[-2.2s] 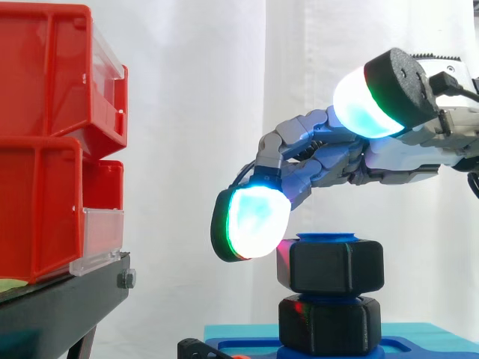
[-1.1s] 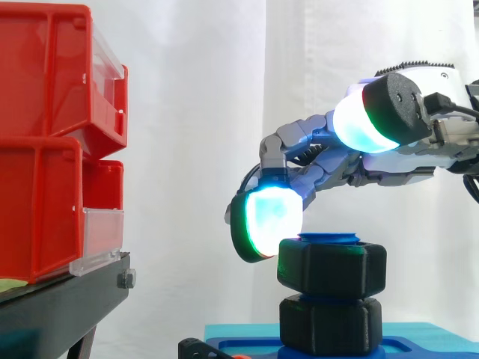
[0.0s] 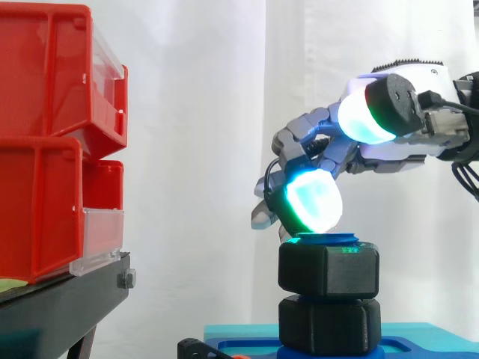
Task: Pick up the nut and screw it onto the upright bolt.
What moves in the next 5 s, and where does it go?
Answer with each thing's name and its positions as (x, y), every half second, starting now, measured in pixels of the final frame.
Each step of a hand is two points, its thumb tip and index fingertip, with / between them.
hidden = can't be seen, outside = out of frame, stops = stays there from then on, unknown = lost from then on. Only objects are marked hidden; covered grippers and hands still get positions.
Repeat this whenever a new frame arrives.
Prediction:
robot hand: (339, 114)/(323, 231) (344, 86)/(278, 210) (341, 131)/(253, 254) (347, 124)/(249, 257) (349, 133)/(260, 264) (348, 143)/(273, 267) (347, 159)/(285, 266) (348, 159)/(264, 257) (348, 155)/(248, 252) (353, 150)/(242, 253) (354, 153)/(242, 259)

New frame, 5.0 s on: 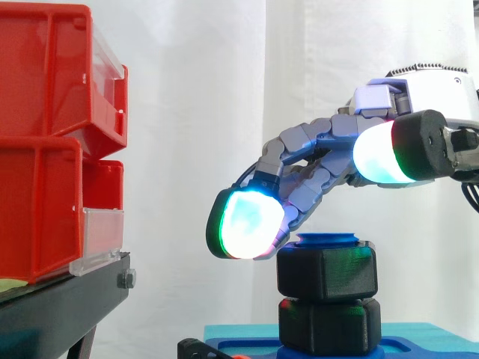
robot hand: (354, 153)/(242, 259) (359, 162)/(249, 269) (361, 174)/(265, 274) (354, 178)/(287, 279) (350, 171)/(303, 267) (347, 145)/(250, 239) (347, 130)/(234, 234) (348, 136)/(228, 245) (348, 151)/(235, 260) (348, 153)/(247, 263) (347, 156)/(260, 265)

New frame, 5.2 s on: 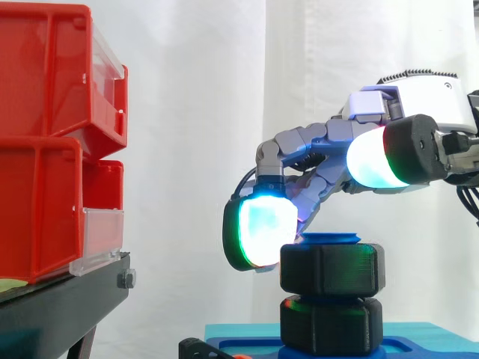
robot hand: (347, 157)/(265, 266) (347, 159)/(282, 271) (348, 162)/(299, 282) (348, 149)/(275, 275) (348, 137)/(250, 269) (347, 125)/(225, 262) (351, 141)/(249, 269) (355, 156)/(273, 275) (356, 161)/(350, 260) (358, 153)/(344, 258) (351, 117)/(254, 229)

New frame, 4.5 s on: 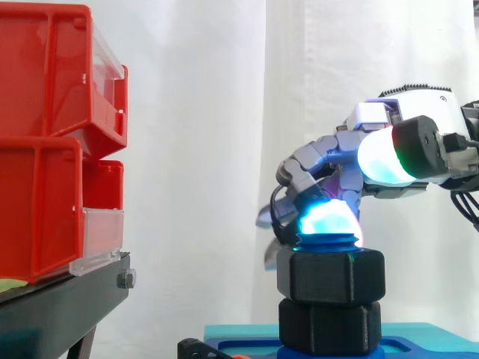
robot hand: (358, 153)/(344, 258) (351, 117)/(254, 229) (344, 88)/(223, 215) (345, 111)/(215, 242) (347, 109)/(211, 241) (350, 116)/(214, 249) (353, 128)/(219, 262) (355, 162)/(236, 288) (356, 178)/(250, 294) (353, 181)/(264, 292) (351, 181)/(276, 288)

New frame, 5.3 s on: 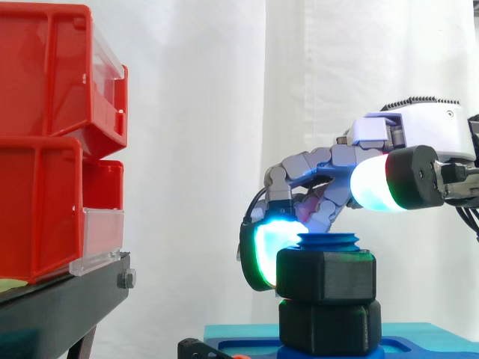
robot hand: (351, 182)/(284, 286) (348, 175)/(298, 279) (340, 146)/(259, 255) (335, 130)/(244, 253) (335, 125)/(234, 257) (342, 148)/(236, 281) (340, 150)/(239, 280) (338, 154)/(251, 277) (335, 157)/(268, 271) (337, 160)/(281, 270) (331, 131)/(269, 241)

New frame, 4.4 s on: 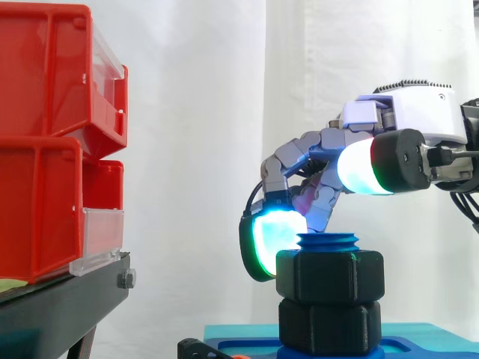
robot hand: (338, 166)/(284, 276) (332, 137)/(271, 246) (326, 111)/(249, 220) (323, 89)/(204, 207) (333, 117)/(202, 240) (341, 134)/(210, 254) (350, 150)/(219, 268) (352, 166)/(232, 277) (355, 181)/(246, 287) (352, 187)/(260, 286) (352, 190)/(278, 283)

